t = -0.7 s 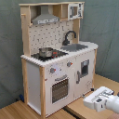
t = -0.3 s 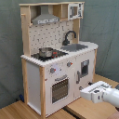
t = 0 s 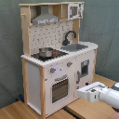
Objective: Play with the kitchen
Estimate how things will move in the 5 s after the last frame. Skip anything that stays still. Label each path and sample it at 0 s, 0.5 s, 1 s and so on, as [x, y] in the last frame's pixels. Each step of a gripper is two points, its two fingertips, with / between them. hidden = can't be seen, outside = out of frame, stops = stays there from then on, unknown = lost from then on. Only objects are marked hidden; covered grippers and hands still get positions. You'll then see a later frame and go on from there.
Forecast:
gripper: [78, 87]/[86, 84] [76, 86]/[84, 83] [73, 83]/[81, 82] [69, 80]/[77, 80] [65, 78]/[72, 78] [61, 75]/[68, 77] [58, 73]/[64, 75] [54, 72]/[60, 76] [52, 68]/[58, 73] [55, 70]/[55, 70] [54, 69]/[54, 69]

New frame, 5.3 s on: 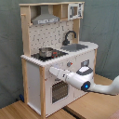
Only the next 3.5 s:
gripper: [54, 69]/[54, 69] [54, 69]/[54, 69] [54, 69]/[54, 69] [54, 69]/[54, 69] [54, 70]/[54, 70] [50, 71]/[57, 68] [50, 73]/[58, 71] [54, 76]/[62, 73]

